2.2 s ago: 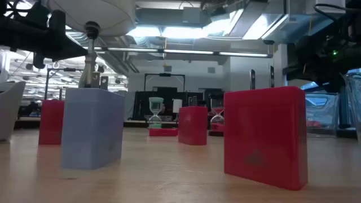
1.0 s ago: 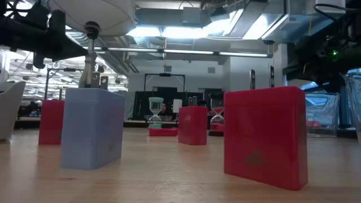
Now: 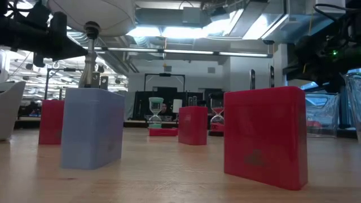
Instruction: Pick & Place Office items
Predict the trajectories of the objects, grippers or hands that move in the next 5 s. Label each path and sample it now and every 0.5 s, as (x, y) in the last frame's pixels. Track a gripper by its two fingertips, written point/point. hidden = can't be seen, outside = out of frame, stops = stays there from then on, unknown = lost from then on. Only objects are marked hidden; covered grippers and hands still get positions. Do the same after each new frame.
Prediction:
robot's left gripper: (88, 53)/(88, 53) (91, 52)/(91, 52) (92, 30)/(92, 30) (96, 47)/(96, 47) (95, 48)/(95, 48) (95, 49)/(96, 48) (95, 50)/(96, 48) stops
robot's right gripper: (287, 67)/(296, 77) (291, 68)/(301, 77) (277, 64)/(281, 75) (277, 43)/(277, 56) (275, 33)/(275, 46) (245, 44)/(247, 54) (237, 61)/(232, 66) (236, 92)/(233, 91) (239, 109)/(238, 102) (238, 107)/(237, 105) (240, 102)/(242, 101)

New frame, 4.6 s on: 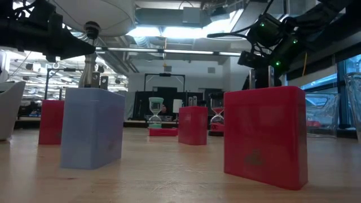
robot's left gripper: (94, 52)/(95, 50) (94, 51)/(96, 50) (94, 51)/(95, 50) (84, 56)/(88, 53) stops
robot's right gripper: (238, 106)/(237, 105) (241, 96)/(243, 95) (251, 76)/(256, 74) (264, 89)/(272, 88) (275, 108)/(284, 106) (274, 109)/(284, 108) (266, 99)/(279, 98) (230, 61)/(241, 68) (205, 58)/(212, 68) (208, 71)/(212, 81) (209, 91)/(213, 97)

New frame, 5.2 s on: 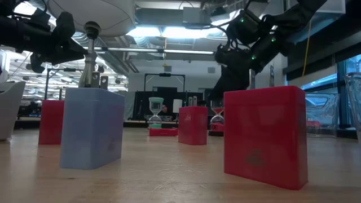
black hourglass with red sand: (217, 115) (229, 103) (241, 90) (253, 78) hidden hidden hidden hidden hidden hidden hidden
robot's right gripper: (208, 100)/(213, 104) (209, 104)/(214, 107) (209, 82)/(215, 86) (246, 72)/(254, 72) (261, 99)/(271, 99) (259, 101)/(269, 103) (252, 109)/(263, 110) (249, 105)/(265, 106) (224, 66)/(236, 75) (203, 74)/(210, 80) (196, 80)/(203, 83)

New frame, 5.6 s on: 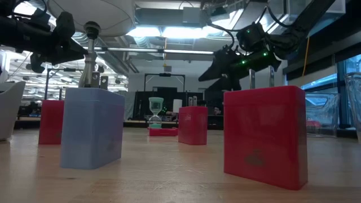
black hourglass with pale sand: (201, 116) (201, 116) (201, 116) (201, 116) (201, 116) (201, 116) (201, 116) (201, 116) (201, 116) (222, 80) (253, 65)
robot's right gripper: (198, 79)/(207, 90) (201, 82)/(214, 94) (196, 94)/(212, 103) (190, 101)/(207, 107) (190, 101)/(207, 107) (192, 95)/(209, 102) (186, 102)/(203, 106) (189, 105)/(203, 108) (192, 106)/(201, 107) (217, 68)/(224, 70) (266, 70)/(275, 71)

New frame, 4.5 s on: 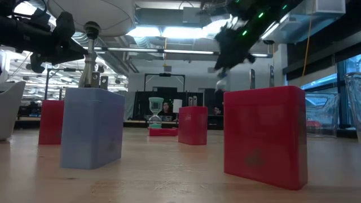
black hourglass with pale sand: (222, 80) (253, 65) hidden hidden hidden hidden hidden hidden hidden hidden hidden
robot's left gripper: (85, 56)/(88, 53) (85, 56)/(88, 53) (85, 56)/(88, 53) (85, 56)/(88, 53) (85, 56)/(88, 53) (85, 56)/(88, 53) (85, 56)/(88, 53) (85, 56)/(88, 53) (95, 45)/(96, 41) (94, 47)/(96, 42) (93, 48)/(94, 44)
robot's right gripper: (217, 68)/(224, 70) (266, 70)/(275, 71) (279, 103)/(291, 103) (283, 104)/(296, 103) (281, 108)/(294, 108) (279, 108)/(296, 108) (252, 70)/(268, 75) (233, 53)/(244, 62) (233, 55)/(244, 61) stops

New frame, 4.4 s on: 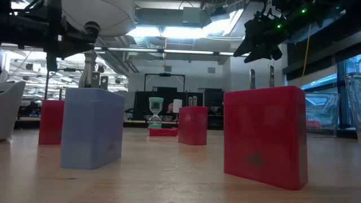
black hourglass with dark sand: hidden hidden hidden hidden hidden hidden hidden hidden hidden (113, 92) (141, 73)
robot's left gripper: (94, 47)/(96, 42) (94, 47)/(95, 43) (95, 48)/(97, 42) (107, 48)/(106, 37) (121, 52)/(114, 43) (111, 86)/(107, 83) (114, 83)/(110, 81) (106, 95)/(104, 94) (107, 94)/(105, 92) (117, 76)/(117, 73) (141, 58)/(144, 55)
robot's right gripper: (234, 56)/(244, 62) (234, 56)/(245, 62) (235, 57)/(247, 62) (235, 56)/(247, 62) (234, 60)/(246, 66) (230, 75)/(243, 79) stops

